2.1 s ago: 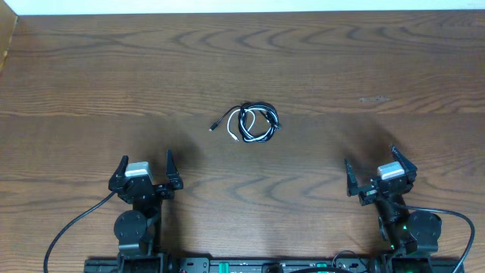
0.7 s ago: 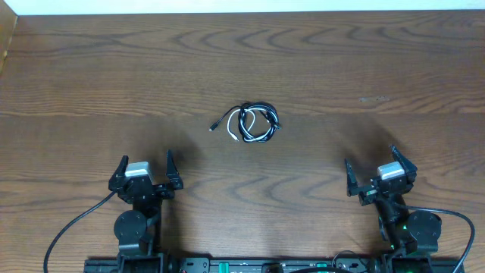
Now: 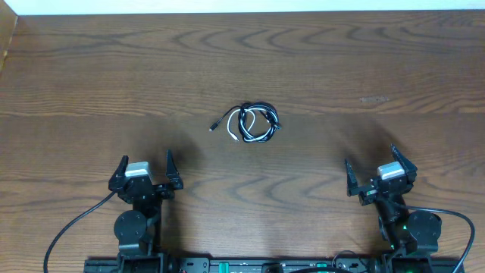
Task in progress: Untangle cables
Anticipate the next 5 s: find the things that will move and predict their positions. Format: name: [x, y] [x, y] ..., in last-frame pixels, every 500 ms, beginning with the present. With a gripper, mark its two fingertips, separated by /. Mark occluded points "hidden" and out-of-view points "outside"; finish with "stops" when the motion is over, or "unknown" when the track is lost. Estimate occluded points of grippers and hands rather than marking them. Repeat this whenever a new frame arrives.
black cable: [255, 120] [255, 120] [255, 120] [255, 120] [255, 120] [255, 120] [255, 120] [256, 119] [263, 116] [277, 114] [286, 114]
white cable: [253, 124] [253, 124] [253, 124] [253, 124] [253, 124] [253, 124] [253, 124] [254, 123] [261, 120] [275, 117] [283, 117]
robot's left gripper: [131, 157]/[170, 152] [131, 157]/[170, 152] [130, 157]/[170, 152] [135, 140]/[175, 138] [197, 87]/[234, 91] [228, 94]/[260, 98] [217, 105]/[241, 110] [224, 114]/[236, 117] [237, 110]/[238, 110] [265, 108]/[266, 108] [272, 108]/[276, 106]
robot's right gripper: [346, 160]/[388, 147] [346, 160]/[387, 147] [339, 162]/[376, 146] [341, 116]/[379, 95] [337, 101]/[367, 81] [332, 105]/[357, 89] [331, 103]/[352, 91] [332, 102]/[355, 91] [332, 102]/[355, 90] [326, 101]/[350, 93] [317, 98]/[340, 98]

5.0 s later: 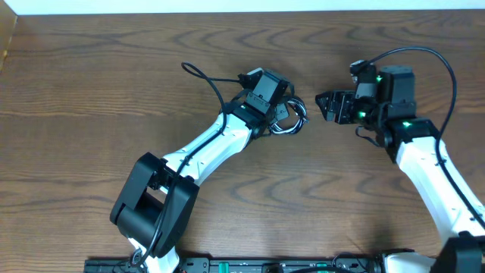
black cable: [286, 114] [286, 114] [286, 114] [287, 115] [294, 120] [296, 121] [298, 119] [296, 116] [290, 116] [285, 119] [282, 122]
white cable: [283, 117] [283, 117] [283, 117] [284, 117] [292, 122] [294, 123] [298, 116] [296, 110] [289, 111] [284, 118] [281, 122]
robot's left gripper: [272, 108]/[276, 106] [251, 109]/[270, 103] [270, 106]/[281, 105] [272, 128]/[282, 124] [275, 134]/[284, 130] [275, 131]/[277, 131] [283, 120]/[284, 121] [285, 106]/[286, 107] [290, 105]/[290, 106] [295, 105]/[295, 105] [252, 115]/[253, 115]
robot's right gripper: [317, 98]/[340, 98] [311, 102]/[332, 108] [327, 99]/[349, 108] [327, 101]/[350, 110] [326, 101]/[351, 111] [326, 102]/[351, 112] [322, 102]/[346, 109] [306, 102]/[326, 105] [302, 97]/[321, 98] [305, 95]/[325, 97] [308, 96]/[329, 99]

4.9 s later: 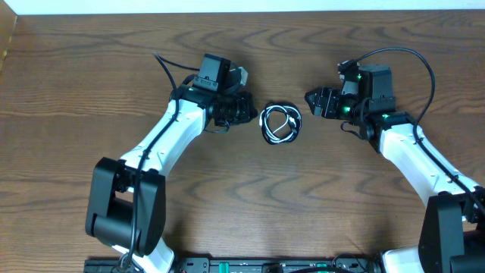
black cable: [281, 122] [286, 120] [291, 118] [293, 118] [295, 117] [296, 117] [293, 118] [291, 118] [296, 103] [301, 87] [303, 85]
white cable: [280, 123] [285, 121] [290, 119] [292, 118] [295, 118] [296, 118] [291, 118] [290, 117] [295, 102] [299, 87] [304, 87]
robot's left gripper: [257, 115]/[258, 114] [259, 135]/[261, 134] [270, 134]/[275, 131] [280, 128]/[284, 127] [279, 125]/[280, 124] [287, 101]/[289, 101] [234, 99]/[238, 97] [232, 101]/[236, 99] [231, 102]/[235, 100] [250, 95]/[252, 94] [264, 90]/[278, 84]
robot's right gripper: [306, 95]/[328, 98] [309, 97]/[331, 100] [309, 99]/[331, 102] [310, 99]/[332, 103] [322, 97]/[344, 103] [312, 92]/[332, 96] [284, 96]/[299, 97] [269, 116]/[283, 115] [276, 117]/[280, 117] [290, 85]/[290, 85] [296, 82]/[296, 82]

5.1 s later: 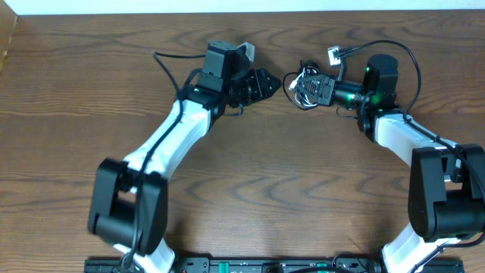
black cable: [303, 85] [303, 86] [303, 88] [305, 89] [307, 93] [314, 109] [319, 111] [317, 113] [300, 113] [285, 112] [283, 113]
white cable: [305, 86] [305, 89] [305, 91] [306, 91] [308, 93] [320, 110] [320, 112] [316, 114] [298, 118] [284, 121] [281, 122]
robot's left gripper: [268, 88]/[281, 83] [279, 92]/[287, 87] [273, 96]/[273, 95] [268, 93]/[281, 86] [289, 104]/[290, 103] [278, 101]/[278, 101] [296, 110]/[297, 110] [291, 111]/[292, 110] [290, 101]/[292, 101] [289, 86]/[291, 86] [284, 88]/[285, 88]
robot's right gripper: [295, 83]/[295, 83] [294, 84]/[294, 84] [294, 84]/[294, 84] [297, 85]/[297, 85] [297, 85]/[297, 85] [314, 96]/[314, 96] [311, 100]/[311, 100] [307, 97]/[314, 103] [328, 92]/[337, 97] [313, 109]/[313, 109] [296, 124]/[296, 124]

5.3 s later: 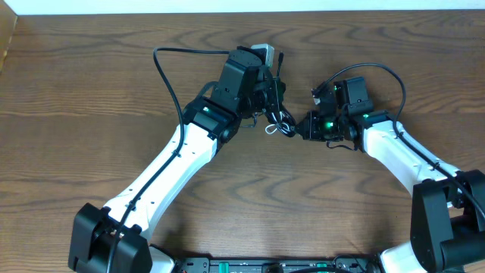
black cable: [282, 113] [282, 111] [282, 109] [281, 107] [274, 106] [273, 105] [281, 100] [294, 91] [309, 80] [312, 76] [313, 72]
white cable: [280, 123] [278, 121] [276, 119] [273, 117] [269, 117] [268, 115] [279, 106] [295, 95] [309, 85] [312, 82] [312, 77]
robot's left gripper: [283, 87]/[284, 86] [284, 85]/[285, 85] [294, 83]/[295, 83] [294, 73]/[295, 73] [283, 72]/[284, 72] [277, 68]/[279, 68] [277, 68]/[279, 68] [264, 78]/[280, 74] [260, 88]/[279, 86] [257, 83]/[275, 84] [279, 95]/[280, 95]
robot's right gripper: [295, 129]/[295, 129] [288, 128]/[288, 128] [281, 111]/[281, 111] [281, 118]/[285, 119] [279, 124]/[292, 117] [269, 135]/[285, 122] [273, 119]/[274, 119] [304, 101]/[305, 101] [313, 89]/[313, 88] stops

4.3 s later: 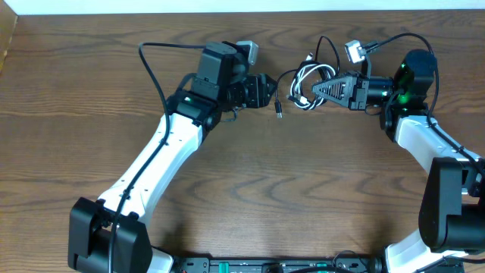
black cable: [311, 78] [312, 74] [313, 67] [315, 59] [320, 68] [320, 74] [318, 96] [321, 105] [329, 112] [333, 112] [333, 112]
white cable: [311, 84] [312, 79] [312, 71] [313, 53] [321, 59] [320, 66] [318, 89] [320, 103] [328, 111] stops
robot's left gripper: [257, 84]/[276, 85] [272, 91]/[283, 92] [283, 96]/[284, 97] [293, 111]/[294, 111] [301, 112]/[307, 112] [286, 114]/[307, 111] [272, 107]/[299, 105] [266, 110]/[294, 109] [267, 111]/[297, 113] [298, 104]/[329, 116] [308, 116]/[330, 117]
robot's right gripper: [314, 89]/[314, 89] [314, 89]/[314, 89] [314, 74]/[314, 74] [311, 48]/[311, 49] [320, 53]/[320, 54] [319, 61]/[319, 61] [311, 85]/[314, 90] [306, 87]/[323, 110] [352, 106]/[378, 130] [379, 89]/[413, 108] [372, 89]/[404, 105]

